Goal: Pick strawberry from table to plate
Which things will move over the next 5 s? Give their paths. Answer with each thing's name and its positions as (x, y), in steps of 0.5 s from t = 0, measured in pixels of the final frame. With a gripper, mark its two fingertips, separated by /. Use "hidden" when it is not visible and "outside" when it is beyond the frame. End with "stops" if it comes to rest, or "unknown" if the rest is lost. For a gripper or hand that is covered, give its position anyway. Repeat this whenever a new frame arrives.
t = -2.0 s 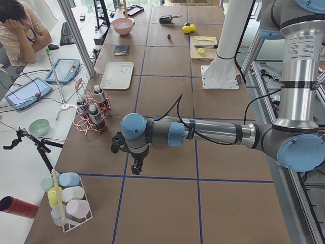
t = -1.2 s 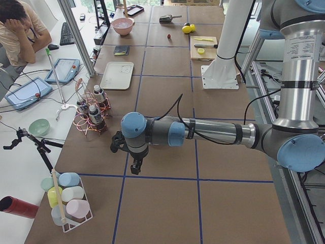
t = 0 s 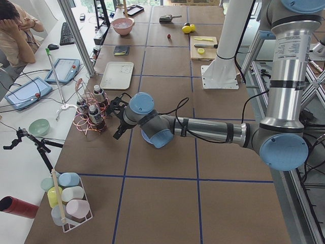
blue plate: (157, 131) (157, 131) (157, 131) (158, 129) (161, 124) (157, 99) (156, 75) (164, 74) stops
left gripper: (115, 138)/(117, 136) (130, 145)/(132, 142) (145, 152)/(147, 148) (153, 151)/(154, 148) (155, 146)/(156, 143) (153, 115)/(154, 113) (153, 86)/(154, 84) (160, 83)/(161, 81) (153, 84)/(154, 82) (146, 85)/(147, 83) (138, 86)/(139, 84)

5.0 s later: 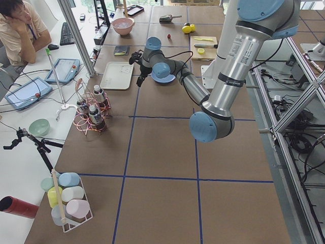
red strawberry: (169, 36) (169, 36) (169, 36) (169, 36) (169, 36) (169, 36) (168, 40) (164, 55) (162, 69) (163, 72) (164, 74)
left gripper: (138, 86)/(139, 84) (134, 120)/(135, 118) (130, 154)/(131, 151) (127, 179)/(128, 176) (127, 179)/(128, 176) (127, 179)/(128, 176) (127, 179)/(129, 176) (127, 179)/(129, 176) (128, 180)/(129, 176) (129, 180)/(131, 177) (130, 181)/(132, 178)
right gripper: outside outside outside (167, 34)/(169, 33) (167, 35)/(169, 34) (167, 37)/(169, 36) (166, 41)/(169, 40) (163, 56)/(165, 56) (160, 70)/(163, 70) (162, 73)/(164, 73) (162, 70)/(164, 69)

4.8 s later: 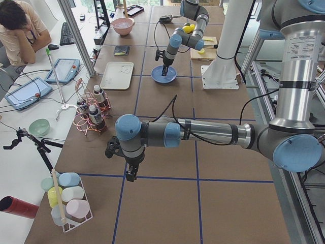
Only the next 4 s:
right gripper: (163, 75)/(166, 75) (159, 58)/(161, 57) (154, 41)/(156, 40) (151, 29)/(152, 27) outside outside outside outside outside

